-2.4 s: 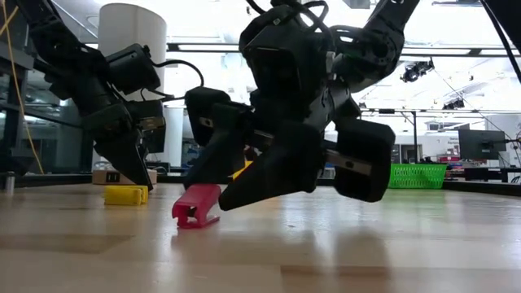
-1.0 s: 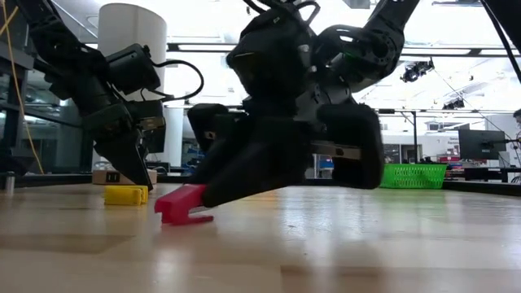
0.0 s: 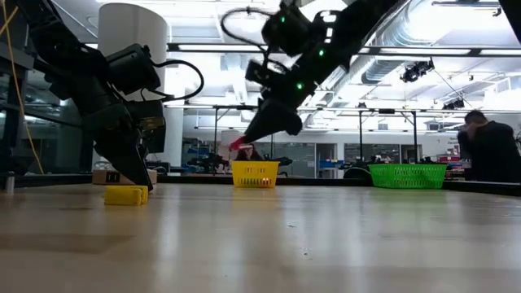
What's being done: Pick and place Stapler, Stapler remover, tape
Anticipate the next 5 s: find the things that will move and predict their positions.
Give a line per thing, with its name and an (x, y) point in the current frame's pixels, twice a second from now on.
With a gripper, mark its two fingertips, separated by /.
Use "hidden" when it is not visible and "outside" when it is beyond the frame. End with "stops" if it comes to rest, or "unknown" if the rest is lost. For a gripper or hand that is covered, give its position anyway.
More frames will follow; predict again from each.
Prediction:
red stapler: (239, 143) (244, 156) (249, 169) (254, 181) stops
robot's right gripper: (243, 140)/(243, 137) (265, 144)/(266, 142) (263, 145)/(266, 143) (271, 137)/(274, 136) (304, 119)/(303, 124) (352, 76)/(348, 86) (376, 52)/(370, 64) (382, 45)/(375, 58) (397, 34)/(388, 48) (402, 30)/(392, 44) (397, 56)/(390, 67)

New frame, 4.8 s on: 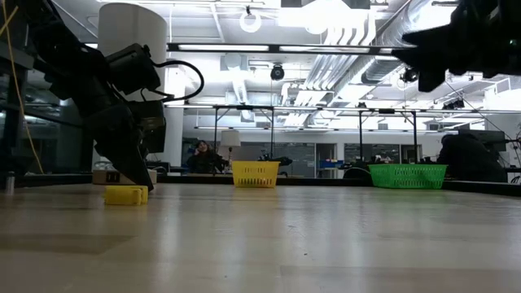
robot's left gripper: (148, 189)/(145, 185) (148, 189)/(144, 185) (148, 189)/(145, 186) (147, 189)/(145, 185) (144, 188)/(141, 180) (121, 185)/(107, 176) (108, 183)/(87, 173) (111, 174)/(86, 170) (109, 182)/(86, 182) (108, 204)/(85, 209) (119, 202)/(99, 209)
robot's right gripper: (401, 35)/(391, 48) (401, 69)/(393, 79) (406, 89)/(397, 98) (411, 91)/(401, 101) stops

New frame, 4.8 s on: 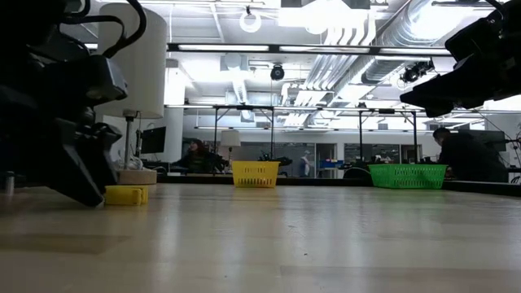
yellow stapler: (126, 195) (126, 195) (126, 195) (126, 195) (136, 188) (190, 154) (233, 126) (250, 132) (253, 143) (255, 157) (258, 171)
robot's left gripper: (113, 205)/(92, 212) (128, 195)/(110, 203) (135, 190)/(119, 198) (130, 192)/(118, 196) (129, 190)/(125, 192) (185, 148)/(185, 150) (232, 130)/(234, 131) (248, 128)/(251, 129) (247, 152)/(252, 153) (246, 151)/(254, 153) (251, 144)/(263, 146)

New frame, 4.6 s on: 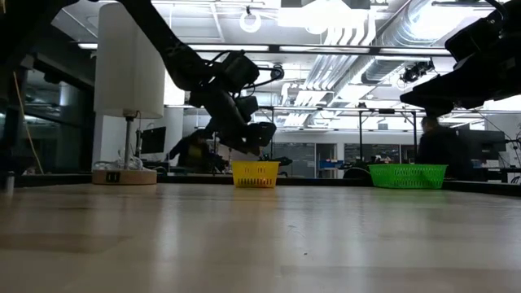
yellow stapler: (256, 164) (258, 173) (260, 179) stops
robot's left gripper: (245, 151)/(255, 154) (255, 139)/(267, 140) (235, 118)/(243, 113) (187, 101)/(193, 93) (167, 105)/(172, 97) (156, 117)/(159, 110) (147, 113)/(146, 105) (144, 112)/(143, 103) (143, 107)/(143, 100) stops

